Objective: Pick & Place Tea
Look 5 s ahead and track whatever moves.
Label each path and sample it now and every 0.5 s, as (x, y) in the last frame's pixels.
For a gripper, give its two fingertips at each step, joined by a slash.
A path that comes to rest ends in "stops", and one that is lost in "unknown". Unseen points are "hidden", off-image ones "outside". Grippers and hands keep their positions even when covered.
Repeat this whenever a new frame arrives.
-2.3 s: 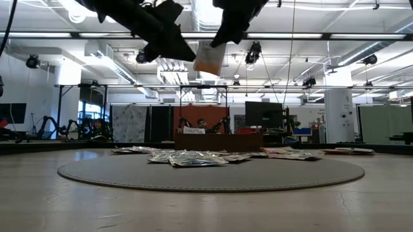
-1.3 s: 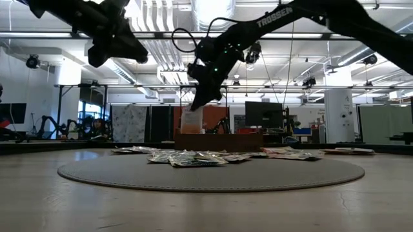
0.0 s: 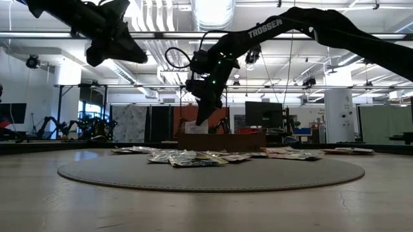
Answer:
white and orange tea packet: (339, 151) (339, 151) (339, 151) (339, 151) (339, 151) (339, 151) (339, 151) (339, 151) (324, 137) (298, 118) (277, 116)
white and orange tea packet: (355, 151) (355, 151) (355, 151) (355, 151) (355, 151) (355, 151) (355, 151) (356, 151) (344, 135) (323, 113) (303, 109)
robot's left gripper: (142, 60)/(145, 56) (141, 62)/(144, 59) (141, 62)/(143, 59) (141, 62)/(143, 59) stops
robot's right gripper: (198, 124)/(198, 124) (201, 111)/(202, 112) (220, 101)/(222, 103) (279, 108)/(283, 109) (344, 132)/(349, 129) (358, 146)/(365, 138) (359, 156)/(361, 146) (358, 155)/(358, 151) (349, 139)/(349, 139) (325, 91)/(325, 91) (297, 99)/(297, 99)

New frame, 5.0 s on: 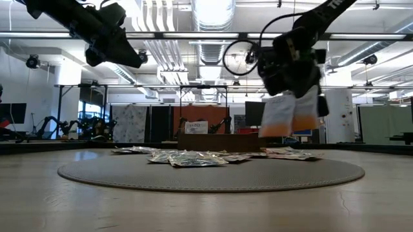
white and orange tea packet: (277, 116) (257, 139) (249, 144) (251, 151) (252, 152) (253, 152) (253, 152) (252, 153) (247, 153) (244, 154) (239, 152)
white and orange tea packet: (303, 109) (283, 138) (270, 142) (273, 151) (274, 153) stops
robot's left gripper: (139, 65)/(141, 62) (139, 65)/(141, 62) (140, 64)/(142, 61) (140, 64)/(142, 61) (138, 65)/(140, 62) (144, 64)/(145, 60) (193, 85)/(194, 81) (222, 115)/(223, 110) (245, 142)/(247, 138) (244, 150)/(247, 147) (238, 145)/(241, 142)
robot's right gripper: (297, 99)/(297, 99) (279, 130)/(279, 131) (263, 122)/(266, 128) (254, 122)/(256, 131) (248, 146)/(253, 153) (259, 140)/(263, 145) (263, 144)/(268, 152) (258, 143)/(261, 151) (258, 141)/(258, 150) (253, 138)/(252, 147) (247, 138)/(245, 146)

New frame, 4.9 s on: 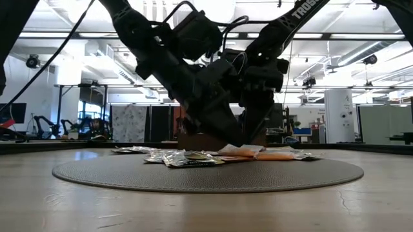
white and orange tea packet: (239, 151) (238, 153) (237, 153) (245, 152) (245, 146) (230, 131) (203, 112) (201, 124) (202, 131) stops
white and orange tea packet: (275, 153) (275, 153) (276, 153) (283, 153) stops
round grey mat: (208, 172) (208, 172) (210, 172) (217, 173) stops
robot's left gripper: (239, 143)/(242, 140) (234, 150)/(236, 147) (229, 143)/(232, 139) (234, 155)/(237, 153) (234, 155)/(237, 153) (222, 119)/(225, 117) (162, 73)/(166, 69) (138, 76)/(141, 73) (135, 84)/(138, 80) stops
robot's right gripper: (247, 137)/(245, 145) (246, 143)/(244, 149) (245, 140)/(243, 148) (244, 149)/(243, 157) (243, 137)/(242, 144) (233, 123)/(233, 123) (200, 97)/(200, 97) (199, 119)/(199, 119) (200, 124)/(200, 124) (200, 123)/(202, 122) (220, 117)/(222, 118)

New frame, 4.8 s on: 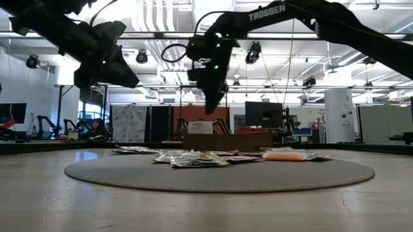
white and orange tea packet: (285, 155) (285, 155) (285, 155) (285, 155) (286, 154) (284, 151) (277, 149) (278, 149) (271, 136) (248, 109) (228, 98)
robot's left gripper: (135, 84)/(138, 81) (135, 86)/(138, 82) (165, 70)/(166, 64) (238, 90)/(242, 84) (283, 129)/(288, 123) (277, 152)/(282, 148) (273, 154)/(279, 150) (273, 154)/(278, 150) (275, 161)/(280, 158) (273, 140)/(278, 137) (211, 58)/(216, 55)
robot's right gripper: (208, 114)/(211, 113) (201, 95)/(204, 97) (272, 112)/(276, 117) (304, 133)/(307, 140) (300, 141)/(303, 149) (292, 143)/(295, 152) (282, 136)/(283, 146) (279, 142)/(281, 149) (279, 138)/(280, 145) (271, 122)/(271, 122) (221, 88)/(221, 88)

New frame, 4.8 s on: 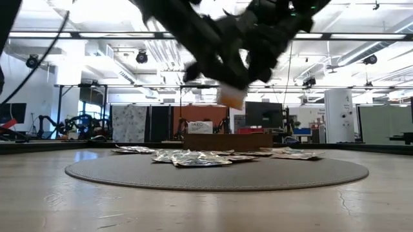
white and orange tea packet: (234, 92) (220, 106) (206, 120) (201, 128) (202, 132) stops
robot's left gripper: (242, 84)/(247, 81) (173, 53)/(178, 50) (135, 63)/(139, 59) (126, 68)/(129, 65) (126, 68)/(130, 64) (129, 65)/(133, 60) (137, 63)/(141, 59) (146, 67)/(150, 63) (154, 59)/(158, 53) (208, 87)/(212, 82) (246, 121)/(250, 120)
robot's right gripper: (238, 87)/(238, 87) (203, 101)/(203, 101) (204, 119)/(204, 119) (207, 128)/(207, 128) (206, 128)/(207, 128) (207, 106)/(209, 107) (216, 96)/(217, 98) (265, 105)/(269, 108) (288, 137)/(295, 139) (289, 146)/(295, 149) (284, 148)/(290, 151)

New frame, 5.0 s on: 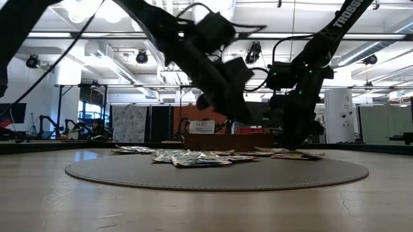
yellow tea packet: (272, 150) (272, 150) (273, 150) (272, 149) (269, 143) (261, 132) (237, 109) (230, 124) (226, 131) (226, 135) (227, 136)
robot's left gripper: (246, 121)/(250, 120) (256, 139)/(259, 139) (257, 133)/(261, 132) (259, 150)/(263, 150) (260, 152)/(264, 152) (257, 138)/(261, 137) (214, 68)/(218, 64) (180, 59)/(183, 54) (173, 57)/(176, 52) stops
robot's right gripper: (284, 148)/(290, 151) (280, 144)/(283, 148) (281, 144)/(285, 148) (283, 146)/(289, 150) (277, 143)/(281, 146) (268, 129)/(268, 129) (239, 91)/(239, 91) (232, 115)/(232, 115) (230, 124)/(230, 124) stops

